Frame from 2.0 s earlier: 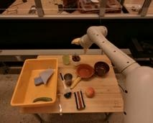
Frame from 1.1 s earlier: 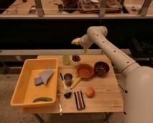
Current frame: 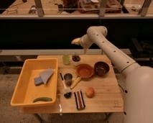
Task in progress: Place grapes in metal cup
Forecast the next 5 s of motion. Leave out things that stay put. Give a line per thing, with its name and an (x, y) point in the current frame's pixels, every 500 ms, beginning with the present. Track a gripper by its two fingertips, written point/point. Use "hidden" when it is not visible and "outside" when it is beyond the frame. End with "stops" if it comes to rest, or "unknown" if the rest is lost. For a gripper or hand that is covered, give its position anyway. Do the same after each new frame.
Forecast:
robot's right gripper: (83, 52)/(72, 43) (83, 52)/(72, 43) (82, 51)/(69, 44) (81, 53)/(68, 48) (83, 55)/(70, 51) (81, 55)/(68, 52) (81, 53)/(68, 51) (80, 53)/(67, 49) (78, 55)/(65, 51) (78, 57)/(66, 52) (78, 58)/(66, 53)

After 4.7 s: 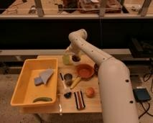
bunch of dark red grapes: (76, 59) (76, 59) (76, 59) (76, 59) (76, 59) (76, 59) (75, 58) (76, 58) (76, 57) (75, 54) (72, 55)
robot's right gripper: (78, 57)/(66, 52) (78, 58)/(66, 53) (78, 59)/(66, 54) (77, 58)/(68, 55) (77, 58)/(68, 55) (75, 57)/(71, 56) (73, 57)/(72, 57) (73, 57)/(72, 57) (74, 53)/(73, 53) (74, 49)/(73, 48) (74, 46)/(73, 46)

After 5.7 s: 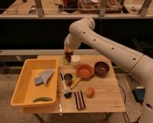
bunch of dark red grapes: (69, 56) (68, 57) (68, 59) (67, 64) (66, 70) (68, 74) (68, 77) (69, 78) stops
robot's right gripper: (68, 51)/(67, 50) (68, 51)/(66, 50) (67, 53)/(66, 52) (65, 59)/(64, 59) (65, 64)/(64, 64) (66, 68)/(65, 68) (67, 71)/(66, 71) (68, 73)/(67, 73) (68, 74)/(67, 74) (72, 75)/(62, 74) (75, 75)/(59, 73)

